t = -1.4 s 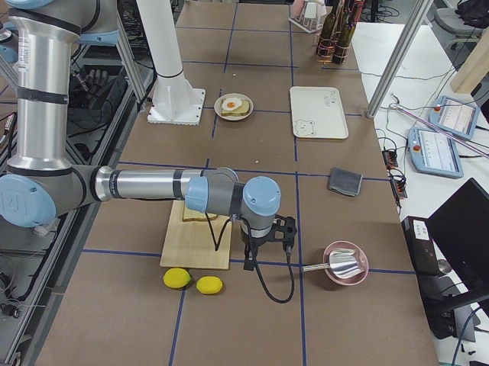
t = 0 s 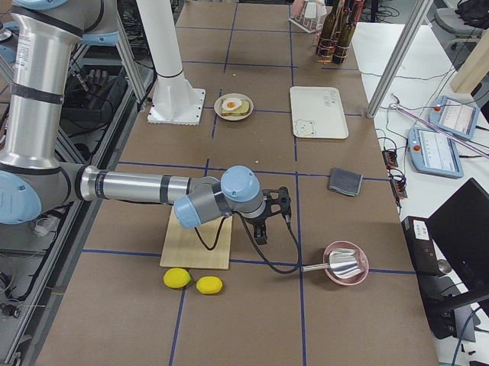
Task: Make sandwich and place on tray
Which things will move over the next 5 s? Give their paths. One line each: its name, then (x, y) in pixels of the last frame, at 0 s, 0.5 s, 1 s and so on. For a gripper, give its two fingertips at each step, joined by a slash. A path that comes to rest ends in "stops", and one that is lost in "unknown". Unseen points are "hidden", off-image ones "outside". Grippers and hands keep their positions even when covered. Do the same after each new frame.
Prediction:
plain bread slice: hidden hidden (200, 210) (200, 210) (200, 210) (200, 210) (200, 210) (201, 209) (201, 199) (210, 176) (227, 147)
robot's right gripper: (262, 212)/(265, 238) (242, 203)/(244, 226) (219, 206)/(217, 229) (213, 204)/(211, 222) (207, 209)/(206, 225) (203, 212)/(203, 225) (204, 211)/(204, 222) (203, 215)/(203, 217) (202, 205)/(202, 207) (208, 179)/(208, 180) (233, 141)/(233, 142)

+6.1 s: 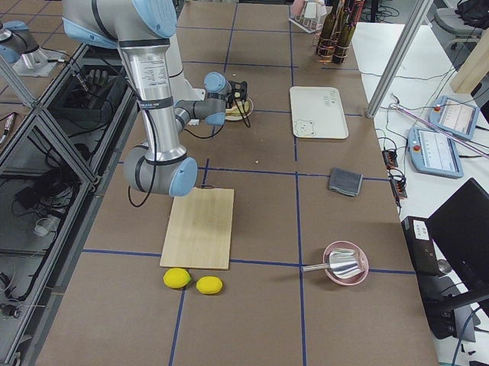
robot's left gripper: outside outside outside outside outside outside/(278, 0) (265, 36)/(260, 39) (243, 70)/(244, 73) (238, 89)/(240, 91) (234, 95)/(235, 98) (232, 97)/(233, 99)
robot's right gripper: (234, 100)/(234, 101) (235, 104)/(235, 105) (239, 103)/(238, 112) (258, 115)/(257, 131) (276, 148)/(279, 165) (259, 202)/(264, 224) (239, 228)/(241, 255) (236, 231)/(238, 258) (236, 232)/(238, 259) stops

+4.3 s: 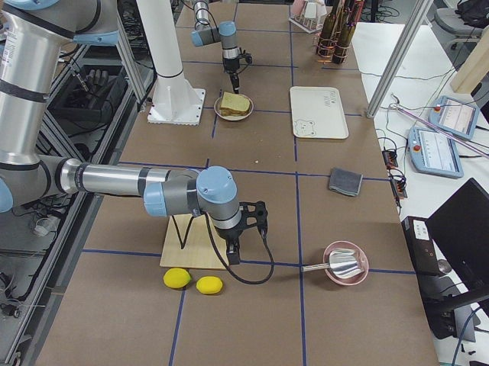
plain bread slice: (235, 102) (237, 102) (238, 102) (243, 101) (266, 96) (290, 90) (306, 95) (321, 103) (327, 106) stops
round white plate: (234, 107) (235, 107) (236, 107) (241, 107) (264, 100) (286, 93) (302, 98) (317, 106) (323, 110) stops
bread slice with fried egg: (235, 108) (236, 108) (238, 108) (242, 107) (265, 101) (287, 95) (303, 100) (318, 107) (324, 111) stops
robot's left gripper: (235, 93)/(236, 96) (232, 96)/(233, 99) (233, 98)/(233, 98) (233, 98)/(233, 98) (242, 90)/(242, 90) (276, 82)/(276, 82) (306, 88)/(307, 88) (315, 96)/(316, 96) (315, 88)/(317, 93) (306, 55)/(306, 62) (295, 16)/(290, 25)
robot's right gripper: (236, 233)/(237, 260) (236, 234)/(236, 261) (235, 236)/(236, 263) (235, 237)/(235, 265) (234, 241)/(235, 268) (234, 242)/(234, 269) (233, 242)/(233, 269) (232, 243)/(232, 270) stops

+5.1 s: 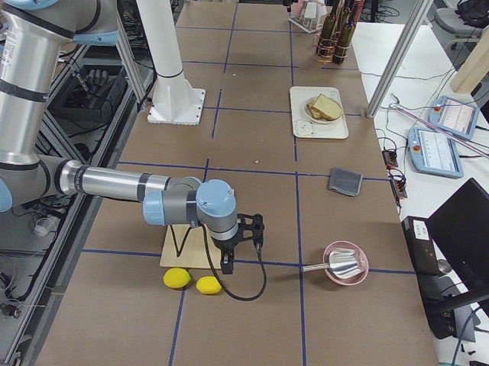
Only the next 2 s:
robot's left gripper: (294, 6)/(288, 14) outside outside outside outside
robot's right gripper: (232, 241)/(231, 268) (236, 228)/(234, 254) (234, 224)/(232, 251) stops

